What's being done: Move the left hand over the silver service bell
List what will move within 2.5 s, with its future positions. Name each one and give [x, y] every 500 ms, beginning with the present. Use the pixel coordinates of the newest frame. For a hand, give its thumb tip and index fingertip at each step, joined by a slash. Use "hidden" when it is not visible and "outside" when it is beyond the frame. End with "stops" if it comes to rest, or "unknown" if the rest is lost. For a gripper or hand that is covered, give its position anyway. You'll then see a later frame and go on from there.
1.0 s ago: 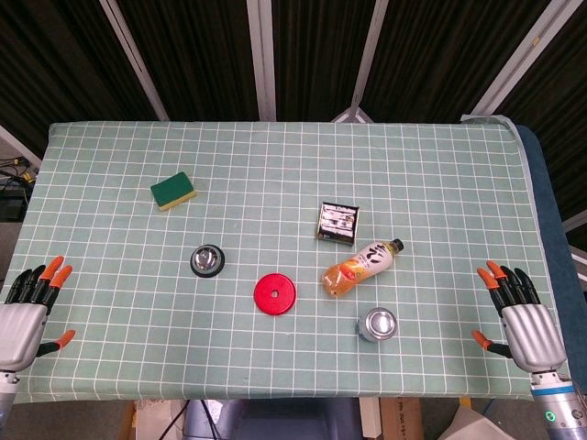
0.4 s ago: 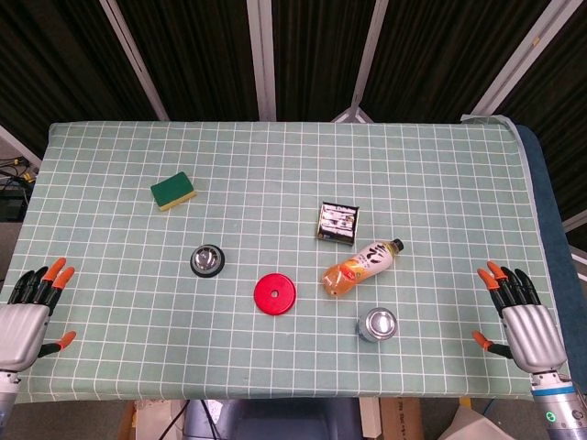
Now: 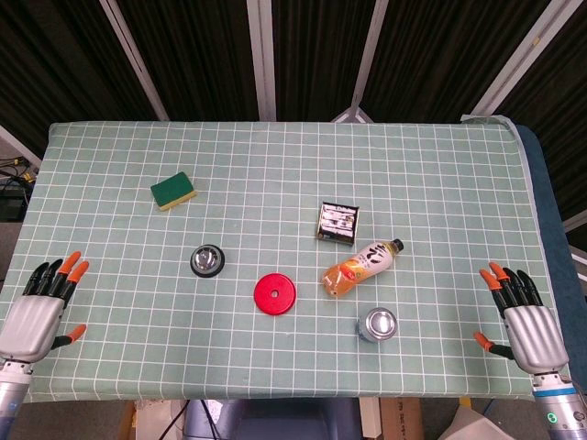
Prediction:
left robot hand: [83, 327]/[86, 264] [147, 289]/[166, 246] [186, 288]/[207, 251] [183, 288]/[203, 250] [183, 290]/[204, 251] [159, 287]/[173, 232]

